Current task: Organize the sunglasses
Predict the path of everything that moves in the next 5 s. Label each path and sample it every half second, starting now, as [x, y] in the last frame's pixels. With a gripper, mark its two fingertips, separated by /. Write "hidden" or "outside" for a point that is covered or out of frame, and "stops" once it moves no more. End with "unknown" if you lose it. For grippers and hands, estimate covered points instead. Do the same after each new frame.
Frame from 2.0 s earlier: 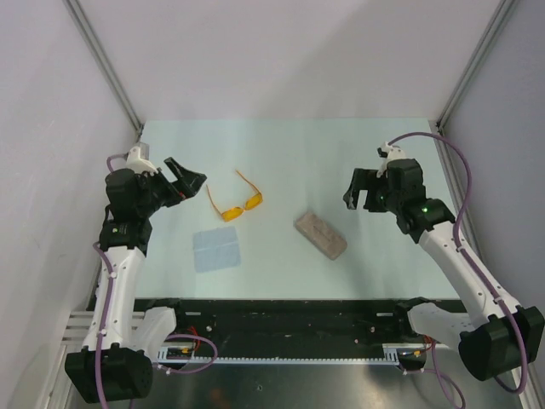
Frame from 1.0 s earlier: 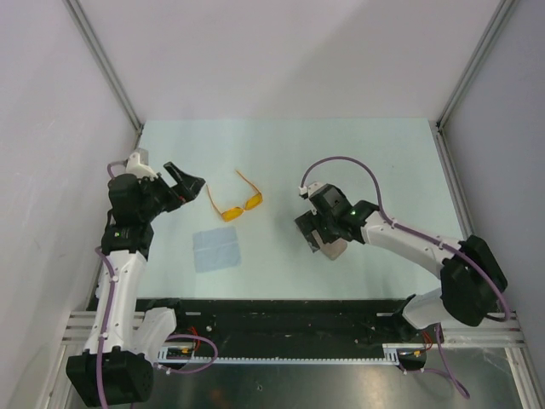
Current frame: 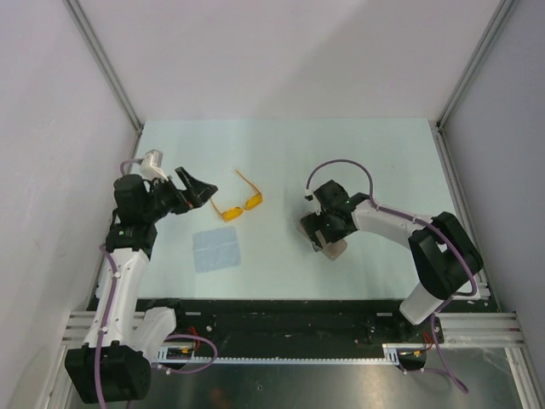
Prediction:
grey glasses case with green lining: [321, 235] [315, 231] [304, 223] [292, 206] [277, 183] [264, 170] [253, 167] [253, 168] [263, 182] [271, 194] [275, 187]
robot's left gripper: [196, 193]/[215, 187] [199, 196]/[218, 190] [216, 203]/[233, 200] [242, 194]/[254, 199] [255, 192]/[264, 198] [250, 165]/[254, 180] [256, 155]/[256, 174] [257, 156]/[256, 174] [264, 167]/[261, 196] [268, 188]/[262, 219] [263, 190]/[255, 231]
robot's right gripper: [315, 249]/[338, 236] [320, 248]/[338, 238] [312, 241]/[330, 232] [291, 214]/[306, 207] [283, 192]/[299, 187] [271, 177]/[284, 169] [263, 182]/[274, 171] [262, 184]/[273, 173] [272, 201]/[278, 186] [286, 212]/[287, 195] [284, 202]/[289, 188]

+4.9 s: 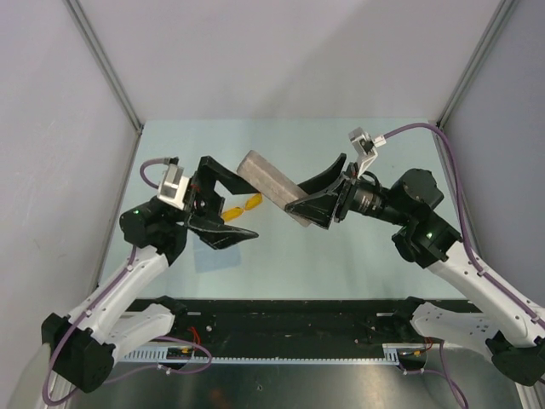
grey glasses case with green lining: [276, 188] [268, 174] [268, 165] [265, 171] [270, 184] [281, 190] [293, 188] [304, 185] [311, 191] [309, 200] [311, 200]
robot's left gripper: [265, 189]/[257, 230] [258, 168]/[258, 190] [261, 147]/[264, 161] [263, 152]/[261, 170] [265, 168]/[261, 195] [265, 183]/[262, 207] [254, 153]/[257, 185] [212, 158]/[233, 158] [222, 183]/[241, 180] [229, 192]/[247, 187] [230, 193]/[248, 187]
robot's right gripper: [286, 204]/[290, 190] [274, 190]/[285, 176] [273, 185]/[286, 169] [274, 190]/[281, 173] [290, 197]/[291, 180] [305, 201]/[302, 181] [294, 180]/[302, 167] [303, 169]/[319, 168] [315, 181]/[324, 184] [313, 192]/[320, 195] [316, 192]/[324, 196]

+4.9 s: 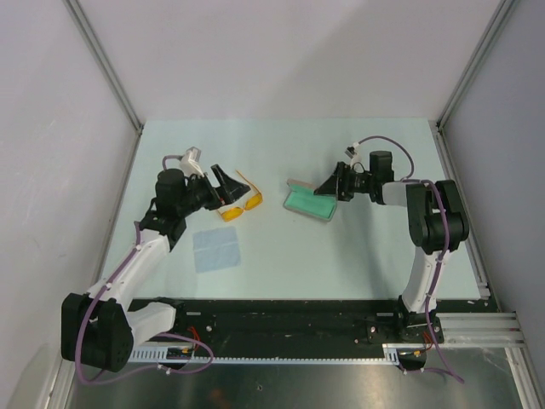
light blue cleaning cloth: [216, 250] [216, 250] [216, 250] [216, 250] [216, 250] [216, 250] [216, 250] [217, 250] [235, 253] [251, 257] [253, 257]
robot's left gripper: [230, 193]/[248, 187] [231, 193]/[249, 188] [214, 198]/[235, 189] [185, 232]/[206, 217] [182, 233]/[203, 217] [183, 230]/[204, 214] [177, 217]/[198, 202] [177, 220]/[199, 205] [182, 221]/[204, 207] [198, 240]/[220, 228] [210, 247]/[230, 237]
robot's right gripper: [315, 192]/[323, 196] [320, 194]/[332, 197] [326, 177]/[344, 178] [273, 205]/[288, 200] [256, 245]/[263, 243] [235, 250]/[246, 247] [229, 253]/[237, 250] [237, 250]/[237, 250] [251, 251]/[251, 251] [275, 262]/[287, 258] [281, 264]/[292, 260]

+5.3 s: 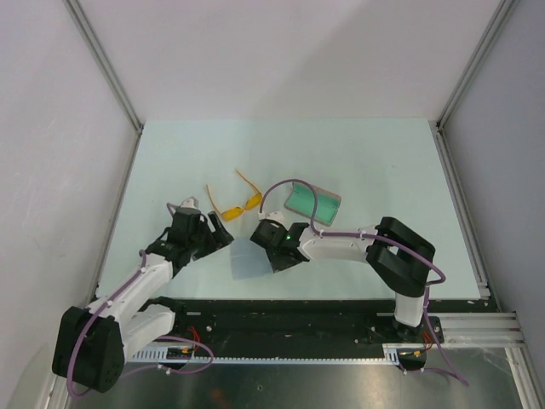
robot's right gripper: [278, 267]/[286, 264] [275, 267]/[281, 265] [271, 268]/[277, 266] [275, 269]/[275, 269] [281, 269]/[281, 269] [276, 269]/[284, 266] [270, 269]/[278, 266] [271, 268]/[271, 268] [277, 267]/[277, 267] [279, 268]/[287, 265] [279, 238]/[289, 235]

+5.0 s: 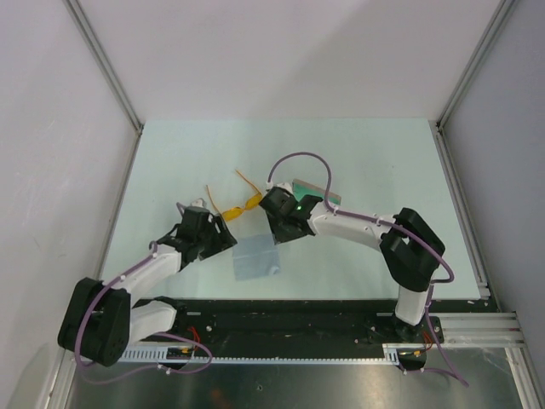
robot's left gripper: [218, 249]/[235, 241] [229, 242]/[238, 238] [233, 239]/[242, 235] [234, 239]/[240, 236] [236, 239]/[238, 238] [237, 239]/[237, 239] [234, 239]/[234, 239] [237, 236]/[237, 236] [239, 243]/[239, 243] [240, 247]/[240, 247] [240, 251]/[240, 251]
robot's right gripper: [279, 240]/[289, 237] [275, 235]/[282, 233] [272, 238]/[278, 236] [271, 237]/[273, 237] [272, 237]/[272, 237] [272, 237]/[272, 237] [272, 236]/[272, 236] [270, 238]/[270, 238] [276, 245]/[276, 245] [274, 247]/[274, 247] [275, 251]/[275, 251]

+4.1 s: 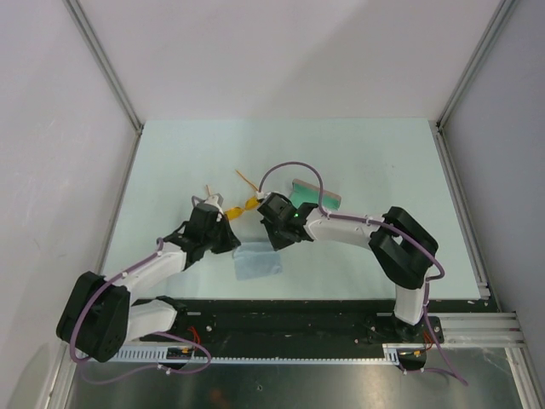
robot's left gripper: [239, 243]/[239, 243] [240, 249]/[240, 249] [240, 251]/[240, 251] [241, 254]/[241, 254] [239, 257]/[241, 257] [237, 257]/[243, 256] [236, 252]/[241, 251] stops
robot's right gripper: [276, 246]/[276, 246] [274, 248]/[274, 248] [275, 252]/[275, 252] [277, 255]/[277, 255] [276, 257]/[278, 257] [275, 259]/[281, 256] [270, 249]/[272, 248] [265, 244]/[265, 244] [263, 247]/[264, 247] [262, 254]/[267, 252] [262, 254]/[274, 248]

